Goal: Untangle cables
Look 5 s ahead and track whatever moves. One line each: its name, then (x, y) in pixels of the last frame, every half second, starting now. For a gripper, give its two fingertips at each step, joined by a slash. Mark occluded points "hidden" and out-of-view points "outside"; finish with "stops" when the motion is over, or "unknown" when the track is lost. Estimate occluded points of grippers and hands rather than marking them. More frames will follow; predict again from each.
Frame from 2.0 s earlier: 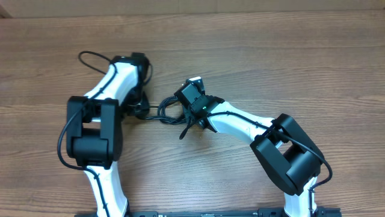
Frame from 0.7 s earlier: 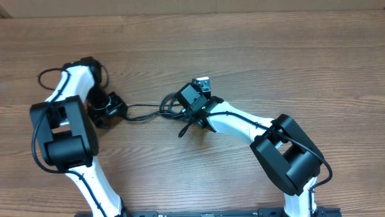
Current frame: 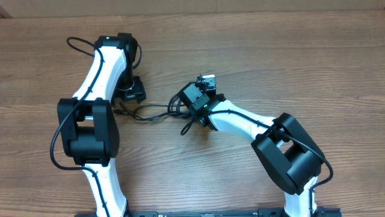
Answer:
black cable bundle: (166, 110) (166, 110) (166, 110) (168, 111) (172, 113) (176, 115) (180, 117) (187, 120) (189, 115) (191, 113) (194, 113)
robot's left gripper: (117, 107)/(137, 104) (142, 102)/(153, 102) (148, 105)/(152, 105) (149, 108)/(152, 108) (155, 115)/(161, 116) (161, 119)/(166, 120) (162, 120)/(165, 122) (167, 123)/(167, 123) (133, 120)/(133, 120) (124, 120)/(125, 120) (145, 98)/(149, 97)
robot's right gripper: (206, 103)/(219, 102) (206, 103)/(220, 102) (206, 103)/(220, 102) (206, 103)/(220, 101) (199, 108)/(218, 107) (195, 113)/(213, 112) (206, 118)/(224, 114) (216, 117)/(235, 114) (223, 114)/(241, 112) (225, 111)/(236, 111) (209, 100)/(235, 101)

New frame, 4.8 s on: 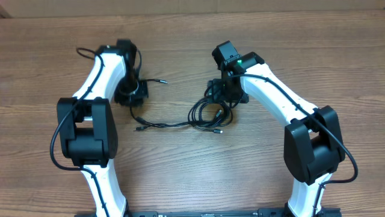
black cable bundle: (194, 113) (194, 113) (194, 113) (194, 113) (194, 113) (192, 113) (192, 114) (192, 115) (189, 118) (188, 119) (187, 120)
robot's left gripper: (139, 106)/(141, 106) (149, 106)/(164, 101) (177, 114)/(185, 112) (182, 121)/(188, 121) (178, 127)/(186, 127) (160, 119)/(161, 119) (179, 109)/(184, 109) (191, 129)/(194, 129) (184, 124)/(186, 124) (184, 111)/(194, 112) (188, 106)/(198, 110)
robot's right gripper: (211, 99)/(234, 100) (211, 97)/(238, 99) (238, 93)/(265, 101) (235, 104)/(259, 114) (229, 110)/(247, 119) (214, 126)/(224, 130) (215, 120)/(222, 122) (228, 101)/(230, 103) (223, 113)/(226, 114) (227, 108)/(230, 109) (220, 132)/(220, 132)

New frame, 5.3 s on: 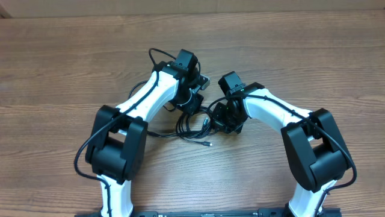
robot's left gripper: (191, 109)/(196, 112) (192, 117)/(192, 118) (196, 116)/(196, 116) (196, 116)/(196, 116) (196, 116)/(196, 116) (195, 116)/(195, 116) (194, 115)/(194, 115) (194, 115)/(194, 115) (194, 115)/(194, 115) (195, 116)/(195, 116) (188, 113)/(189, 113)
robot's right gripper: (216, 128)/(216, 128) (214, 111)/(216, 112) (216, 105)/(220, 107) (206, 120)/(211, 122) (208, 120)/(214, 122) (207, 121)/(213, 124) (208, 122)/(208, 122) (202, 119)/(202, 119) (197, 112)/(197, 112) (204, 124)/(204, 124) (206, 137)/(206, 137)

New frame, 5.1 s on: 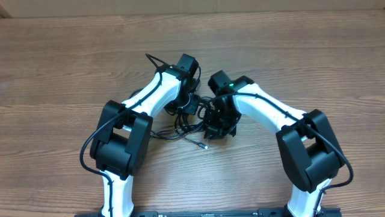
robot's right gripper: (207, 138)/(208, 139) (206, 120)/(211, 123) (202, 118)/(207, 121) (205, 119)/(210, 123) (206, 119)/(210, 122) (213, 123)/(213, 123) (209, 134)/(215, 138) (224, 126)/(224, 126) (221, 123)/(221, 123) (214, 138)/(215, 139) (213, 153)/(213, 153)

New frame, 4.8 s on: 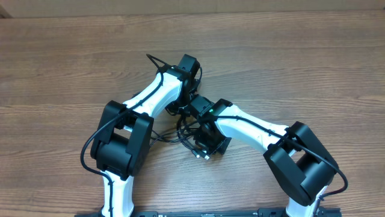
black cable bundle: (183, 125) (185, 125) (185, 125) (185, 125) (185, 125) (185, 125) (185, 125) (185, 125) (183, 122) (181, 119) (179, 118)
robot's left gripper: (187, 113)/(189, 113) (183, 113)/(191, 115) (168, 98)/(191, 97) (130, 97)/(149, 89) (182, 95)/(186, 94) (199, 105)/(208, 102) (204, 110)/(214, 103) (196, 115)/(213, 99) (193, 106)/(204, 97) (183, 96)/(196, 91) (190, 102)/(206, 98)
robot's right gripper: (207, 149)/(209, 151) (229, 131)/(231, 132) (263, 101)/(283, 120) (270, 84)/(287, 105) stops

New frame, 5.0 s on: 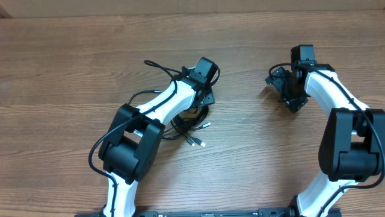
black cable bundle: (179, 118) (178, 120) (177, 122) (176, 124) (175, 123) (175, 122) (184, 104) (196, 82) (208, 60) (201, 75) (194, 90)
robot's left gripper: (190, 102)/(206, 98) (203, 112)/(208, 112) (184, 113)/(198, 117) (193, 106)/(207, 104) (194, 114)/(202, 110) (200, 112)/(201, 112) (229, 87)/(230, 87) (238, 24)/(238, 25) (226, 47)/(226, 47) (190, 47)/(190, 47) (187, 64)/(187, 64)
robot's right gripper: (270, 84)/(287, 104) (270, 84)/(287, 104) (270, 84)/(287, 104) (270, 84)/(287, 104) (270, 84)/(287, 104) (270, 84)/(287, 104) (270, 84)/(287, 104) (270, 84)/(287, 104) (270, 84)/(287, 104) (270, 84)/(287, 104) (260, 95)/(277, 114)

